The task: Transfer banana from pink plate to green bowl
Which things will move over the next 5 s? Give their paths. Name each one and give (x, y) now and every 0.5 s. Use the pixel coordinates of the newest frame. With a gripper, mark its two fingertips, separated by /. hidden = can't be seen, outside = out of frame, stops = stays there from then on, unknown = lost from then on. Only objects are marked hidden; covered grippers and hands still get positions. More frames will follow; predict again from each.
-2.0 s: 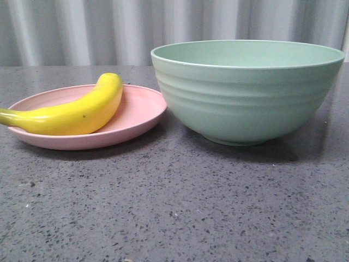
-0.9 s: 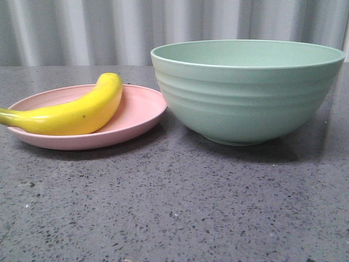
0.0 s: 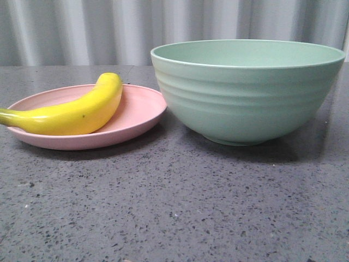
yellow banana: (73, 111) (73, 111) (73, 111) (73, 111) (73, 111) (73, 111) (73, 111) (72, 111) (72, 100) (93, 47) (144, 6)
left gripper: outside outside outside outside outside outside (85, 103)/(40, 99) (102, 125)/(59, 116) (101, 115)/(70, 104) (129, 55)/(95, 45) (190, 8)/(158, 0)

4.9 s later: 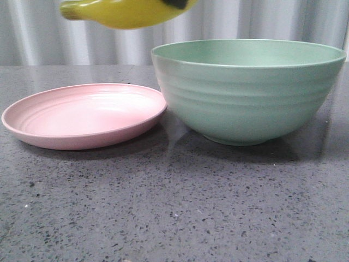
yellow banana: (137, 5) (169, 9) (172, 10) (184, 8) (241, 40) (259, 64) (250, 70) stops
left gripper: (182, 8)/(150, 0) (220, 11)/(190, 0) (221, 13)/(191, 0) outside outside outside outside outside outside outside outside
right gripper: outside outside outside outside (244, 16)/(286, 22) (229, 21)/(287, 35) (230, 2)/(282, 23) outside outside outside outside

